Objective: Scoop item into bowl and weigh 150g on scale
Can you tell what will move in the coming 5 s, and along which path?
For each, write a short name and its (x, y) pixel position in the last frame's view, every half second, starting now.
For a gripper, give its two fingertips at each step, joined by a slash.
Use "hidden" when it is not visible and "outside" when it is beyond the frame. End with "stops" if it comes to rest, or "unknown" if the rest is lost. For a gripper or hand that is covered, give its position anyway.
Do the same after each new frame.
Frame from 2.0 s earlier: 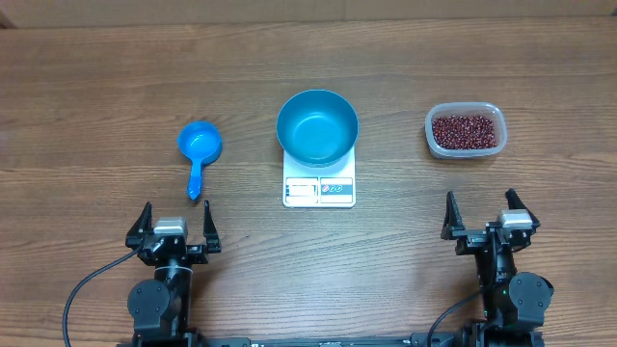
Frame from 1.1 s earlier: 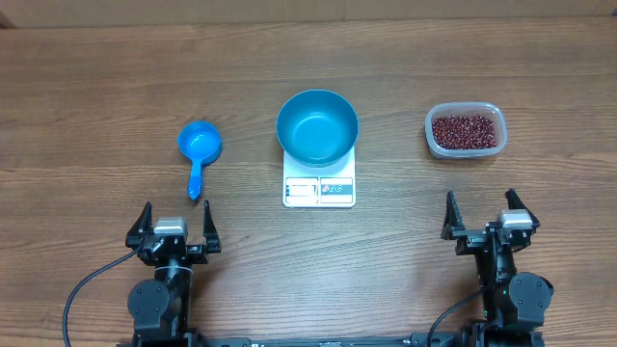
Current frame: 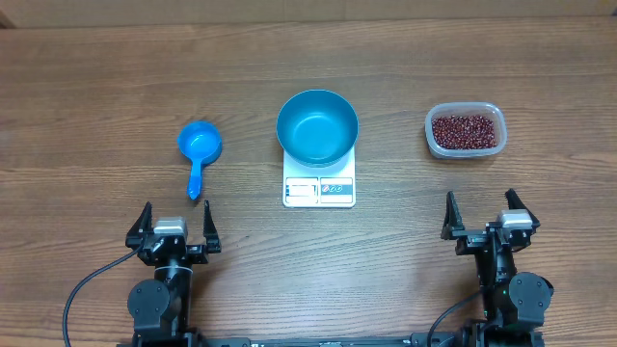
robot's left gripper: (153, 205)/(206, 203) (153, 205)/(206, 203) (153, 205)/(206, 203) (153, 205)/(206, 203) (153, 205)/(206, 203) (153, 205)/(206, 203) (156, 211)/(208, 208) (146, 191)/(201, 189) (141, 164)/(196, 162) (154, 169)/(205, 166) (166, 169)/(213, 167)

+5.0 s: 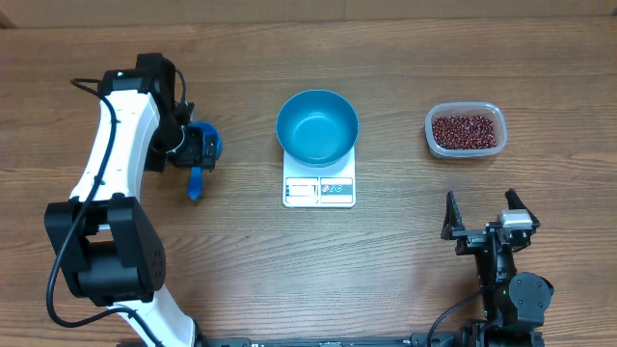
blue measuring scoop: (200, 152) (200, 152) (200, 152) (200, 152) (200, 152) (199, 152) (198, 151) (200, 151) (205, 148) (210, 146) (211, 145)
robot's left gripper: (166, 169)/(213, 167) (181, 154)/(227, 154) (177, 163)/(222, 162) (177, 160)/(222, 159) (179, 156)/(224, 155) (185, 162)/(227, 161) (187, 158)/(224, 158) (190, 162)/(221, 163) (195, 161)/(216, 162) (203, 161)/(216, 162) (208, 161)/(213, 162)

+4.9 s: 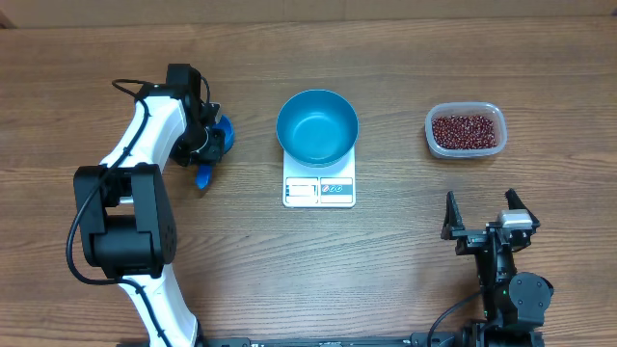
blue measuring scoop: (211, 145) (211, 145) (202, 105) (200, 64) (234, 62) (266, 80) (283, 95) (301, 111) (313, 118) (316, 120) (320, 123)
robot's left gripper: (208, 161)/(213, 162) (208, 161)/(213, 161) (201, 126)/(207, 126) (206, 83)/(212, 80) (252, 81)/(256, 75) (284, 95)/(287, 89) (290, 102)/(293, 96) (308, 120)/(312, 113) (321, 128)/(325, 122) stops
robot's right gripper: (453, 194)/(508, 191) (453, 194)/(508, 191) (453, 194)/(508, 191) (453, 194)/(508, 191) (453, 194)/(508, 191) (453, 194)/(508, 191) (453, 194)/(508, 191) (453, 194)/(508, 191) (453, 192)/(508, 189) (438, 199)/(483, 189) (423, 178)/(450, 165)

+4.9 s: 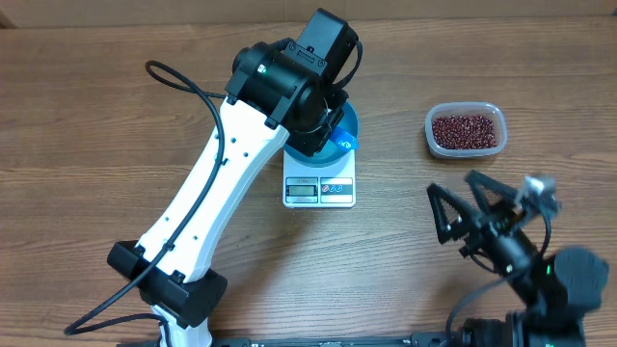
blue measuring scoop: (317, 121) (329, 128) (349, 144) (367, 153) (385, 158) (391, 161) (396, 162) stops
robot's left gripper: (323, 132)/(326, 125) (336, 140)/(339, 133) (355, 153)/(358, 147) (371, 159)/(375, 152) (388, 165)/(392, 158) (396, 170)/(400, 164) (398, 170)/(402, 164) stops
robot's right gripper: (431, 183)/(466, 171) (413, 163)/(416, 167) (409, 163)/(410, 169) (407, 170)/(407, 173) stops

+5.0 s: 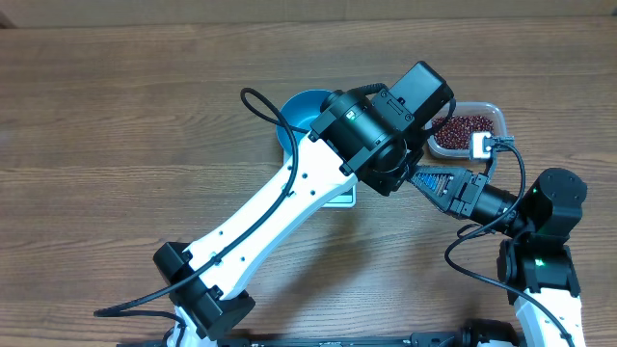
blue measuring scoop: (397, 162) (397, 162) (389, 157) (382, 152) (380, 150) (384, 143) (390, 131) (392, 125) (391, 125) stops
robot's left gripper: (401, 169)/(405, 163) (400, 188)/(421, 160) (386, 189)/(421, 141) (356, 162)/(392, 110) (345, 156)/(378, 110) (337, 159)/(370, 114) (337, 161)/(369, 119) (338, 159)/(368, 121) (341, 155)/(366, 123) (348, 147)/(359, 132) (353, 141)/(353, 140)
robot's right gripper: (407, 171)/(407, 171) (407, 172)/(407, 172) (407, 171)/(407, 171) (408, 170)/(408, 170) (407, 171)/(407, 171) (410, 166)/(410, 166) (416, 153)/(416, 153) stops

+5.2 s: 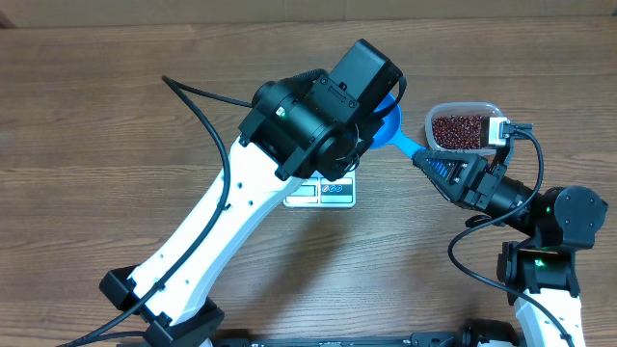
blue measuring scoop: (389, 130) (388, 129) (389, 129) (391, 132) (394, 135) (393, 136) (392, 136) (389, 129) (390, 122) (419, 108) (444, 93)
robot's left gripper: (353, 141)/(353, 140) (353, 140)/(354, 140) (354, 140)/(354, 140) (358, 144)/(358, 143) (359, 147)/(360, 147) (358, 148)/(359, 147) (340, 170)/(380, 123) (341, 157)/(383, 109) (259, 147)/(313, 104) (232, 143)/(300, 127) (245, 138)/(312, 152)
robot's right gripper: (417, 153)/(417, 153) (418, 152)/(416, 153) (419, 152)/(415, 154) (418, 152)/(416, 154) (418, 153)/(416, 154) (417, 154)/(417, 154) (417, 154)/(417, 154) (416, 153)/(416, 153) (414, 142)/(414, 142) (445, 133)/(445, 133) (467, 118)/(467, 118)

